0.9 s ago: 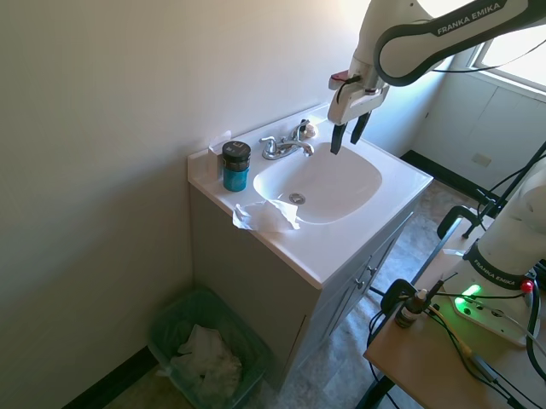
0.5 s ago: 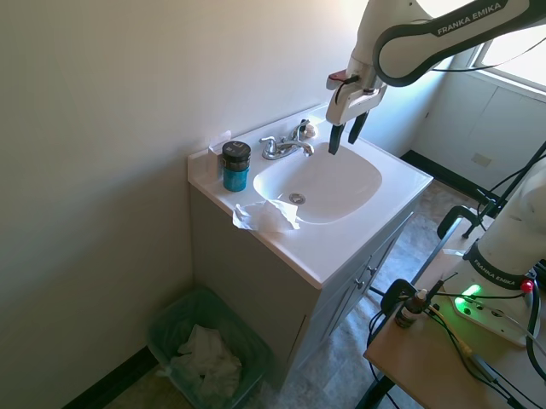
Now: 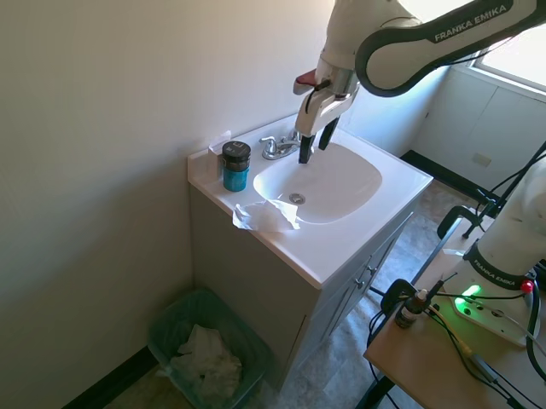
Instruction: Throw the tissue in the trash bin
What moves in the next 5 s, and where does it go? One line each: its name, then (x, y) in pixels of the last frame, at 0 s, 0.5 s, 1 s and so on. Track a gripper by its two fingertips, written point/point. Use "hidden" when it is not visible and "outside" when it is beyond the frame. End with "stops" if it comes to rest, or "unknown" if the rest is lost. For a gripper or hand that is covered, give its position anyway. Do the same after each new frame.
white crumpled tissue: (267, 216) (267, 216) (267, 216) (268, 215) (270, 214) (271, 213) (271, 212) (271, 191) (242, 204) (220, 235) (200, 271)
gripper: (324, 147)/(306, 160) (296, 173)/(279, 189) (283, 195)/(266, 212) (277, 197)/(259, 214) (278, 198)/(266, 209) (276, 201)/(272, 205) (275, 202)/(275, 202) (279, 172)/(279, 172) (256, 179)/(256, 179) (215, 222)/(215, 222) (206, 252)/(206, 252)

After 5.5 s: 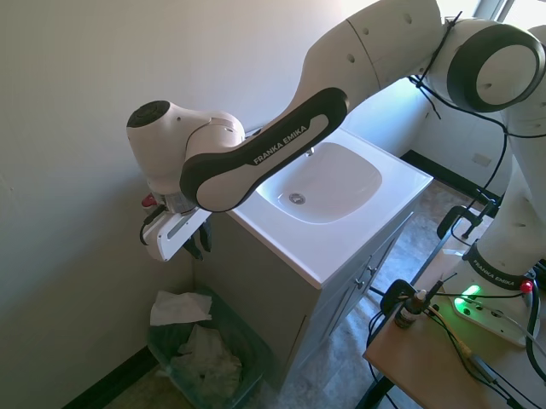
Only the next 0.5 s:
white crumpled tissue: (180, 308) (199, 328)
gripper: (205, 251)/(203, 254) (208, 226)/(194, 241)

